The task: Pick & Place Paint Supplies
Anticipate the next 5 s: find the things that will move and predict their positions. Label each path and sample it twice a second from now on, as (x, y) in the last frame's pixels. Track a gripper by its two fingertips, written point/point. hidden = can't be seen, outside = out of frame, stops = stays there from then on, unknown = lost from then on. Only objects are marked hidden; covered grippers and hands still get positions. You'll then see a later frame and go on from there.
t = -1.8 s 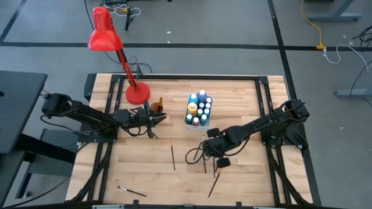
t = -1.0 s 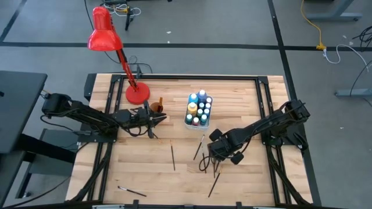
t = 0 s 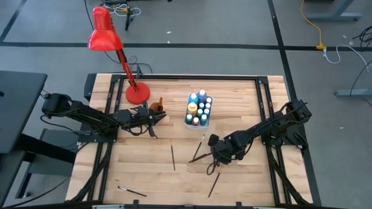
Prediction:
thin black paintbrush: (220, 156) (204, 150) (180, 142) (176, 137) (172, 133) (171, 130) (166, 119) (162, 114) (159, 111) (156, 107) (157, 107)
robot's left gripper: (166, 113)/(166, 115) (166, 114)/(167, 116) (169, 125)/(168, 129) (175, 129)/(174, 134) (175, 129)/(174, 134) (175, 131)/(174, 132) (171, 121)/(171, 122) (158, 100)/(158, 101) (154, 105)/(155, 106) stops
robot's right gripper: (222, 150)/(222, 150) (200, 149)/(200, 149) (181, 131)/(181, 131) (176, 126)/(176, 126) (173, 121)/(173, 121) (173, 124)/(172, 124) (176, 126)/(175, 126) (180, 133)/(179, 132) stops

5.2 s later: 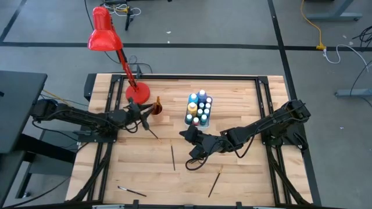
thin black paintbrush: (199, 147) (199, 147) (199, 147) (199, 147) (199, 147) (202, 148) (201, 148) (185, 146) (171, 144) (163, 138) (159, 131)
black paintbrush with silver ferrule: (202, 157) (202, 157) (202, 157) (202, 157) (202, 157) (200, 148) (197, 135) (195, 133) stops
thin black paintbrush: (201, 157) (201, 157) (201, 157) (201, 157) (201, 157) (201, 156) (198, 150) (188, 139) (180, 131) stops
robot's left gripper: (153, 105)/(155, 108) (157, 110)/(158, 115) (157, 126)/(156, 131) (158, 128)/(156, 132) (158, 128)/(156, 132) (158, 127)/(157, 131) (158, 124)/(157, 128) stops
robot's right gripper: (181, 133)/(180, 133) (178, 147)/(177, 145) (179, 149)/(179, 146) (201, 148)/(200, 142) (216, 151)/(215, 146) (217, 152)/(216, 148) (216, 151)/(216, 151) (194, 139)/(194, 139) (176, 132)/(176, 132) (165, 125)/(165, 125) (163, 119)/(163, 119)

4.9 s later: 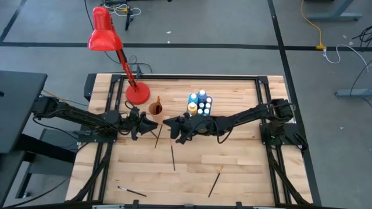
thin black paintbrush: (159, 134) (160, 126) (160, 121) (157, 112) (154, 105) (155, 104) (157, 107) stops
robot's left gripper: (158, 125)/(157, 127) (162, 126)/(162, 128) (166, 125)/(166, 125) (164, 120)/(165, 120) (159, 105)/(159, 105) (159, 102)/(160, 103) (161, 104)/(161, 104) (161, 105)/(162, 105) (161, 105)/(162, 106) (161, 102)/(163, 104) (167, 103)/(168, 105)
robot's right gripper: (163, 121)/(163, 121) (164, 112)/(164, 112) (165, 109)/(165, 109) (167, 116)/(166, 116) (171, 125)/(170, 124) (170, 128)/(170, 126) (170, 107)/(170, 107) (168, 105)/(168, 105) (168, 123)/(168, 123) (170, 143)/(170, 141) (176, 151)/(175, 146)

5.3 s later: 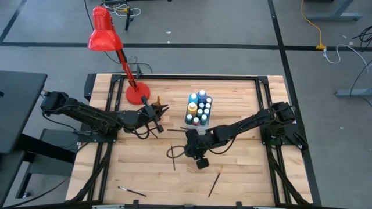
black paintbrush with orange tip: (216, 182) (216, 182) (216, 182) (216, 182) (215, 180) (201, 168) (183, 152) (180, 149) (177, 146) (173, 141) (170, 139)
robot's left gripper: (168, 105)/(169, 107) (168, 106)/(169, 108) (168, 106)/(169, 108) (168, 106)/(169, 108) (168, 106)/(169, 108) (172, 112)/(172, 114) (175, 127)/(175, 130) (177, 137)/(177, 141) stops
robot's right gripper: (188, 156)/(186, 151) (214, 166)/(211, 163) (224, 170)/(220, 167) (225, 168)/(221, 166) (222, 166)/(222, 166) (203, 148)/(203, 148) (183, 142)/(183, 142) (175, 139)/(175, 139) (181, 133)/(181, 134) (177, 127)/(177, 127) (175, 130)/(174, 130)

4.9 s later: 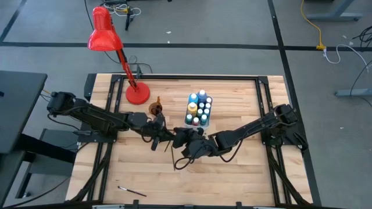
black paintbrush with orange tip: (170, 139) (171, 138) (171, 134) (167, 123) (165, 117) (162, 112) (160, 107) stops
robot's left gripper: (176, 138)/(176, 139) (176, 137)/(176, 137) (177, 133)/(177, 134) (171, 121)/(171, 122) (165, 108)/(166, 109) (164, 102)/(164, 103) (163, 102)/(164, 103) (162, 100)/(164, 102) (170, 98)/(172, 100) stops
robot's right gripper: (175, 128)/(174, 128) (182, 128)/(180, 128) (206, 122)/(205, 120) (210, 131)/(209, 130) (206, 132)/(206, 130) (208, 124)/(208, 121) stops

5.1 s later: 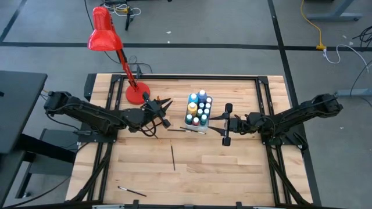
robot's left gripper: (171, 99)/(172, 101) (171, 99)/(172, 101) (171, 99)/(172, 101) (171, 104)/(173, 107) (173, 109)/(175, 111) (175, 126)/(175, 129) (168, 141)/(169, 143) (167, 143)/(167, 146) (165, 143)/(165, 145) (156, 139)/(156, 144) (158, 137)/(158, 144)

